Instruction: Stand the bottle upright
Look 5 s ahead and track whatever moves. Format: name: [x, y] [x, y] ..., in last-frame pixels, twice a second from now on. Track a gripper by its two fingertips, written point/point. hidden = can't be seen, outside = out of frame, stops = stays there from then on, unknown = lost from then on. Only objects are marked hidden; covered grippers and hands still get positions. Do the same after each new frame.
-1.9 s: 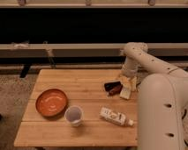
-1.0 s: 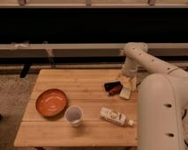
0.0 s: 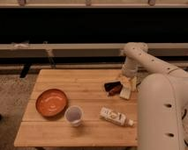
robot's right gripper: [131, 91]/[115, 81] [131, 91]/[115, 81] [131, 91]/[116, 81] [140, 97]/[125, 85] [147, 112]/[132, 96] [139, 120]/[126, 103] [141, 126]/[130, 108] [141, 129]/[131, 110] [138, 130]/[129, 111] [134, 128]/[129, 117] [130, 121]/[129, 120]

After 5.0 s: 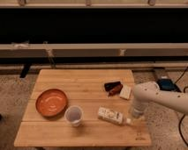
small plastic bottle with white label: [113, 116] [112, 114] [110, 112] [110, 112] [110, 112] [110, 112] [110, 112] [111, 111] [111, 110] [116, 107] [118, 109]
robot's right gripper: [130, 121]/[129, 120] [126, 118]/[125, 117] [128, 122]/[122, 114] [131, 124]/[112, 112] [127, 120]/[106, 115] [118, 121]/[97, 120] [115, 119]/[95, 118] [115, 115]/[100, 114] [111, 114]/[106, 113] [113, 112]/[109, 110] [115, 113]/[112, 110]

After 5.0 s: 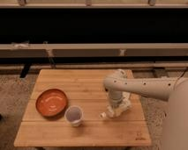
robot's right gripper: [115, 113]/[112, 110] [117, 119]/[109, 106] [119, 121]/[110, 105] [120, 120]/[110, 104] [121, 119]/[110, 103] [121, 119]/[110, 103] [117, 125]/[106, 106] [109, 130]/[97, 111] [106, 133]/[95, 114] [106, 134]/[95, 115] [106, 131]/[96, 117]

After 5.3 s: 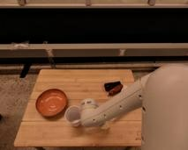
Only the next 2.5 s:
small plastic bottle with white label: [117, 113] [116, 112] [116, 109] [118, 104] [119, 100] [120, 100]
robot's right gripper: [105, 126]/[100, 118] [104, 124]/[102, 120] [107, 119]/[104, 115] [108, 113]/[105, 109] [109, 109]/[106, 105] [111, 107]/[108, 103]

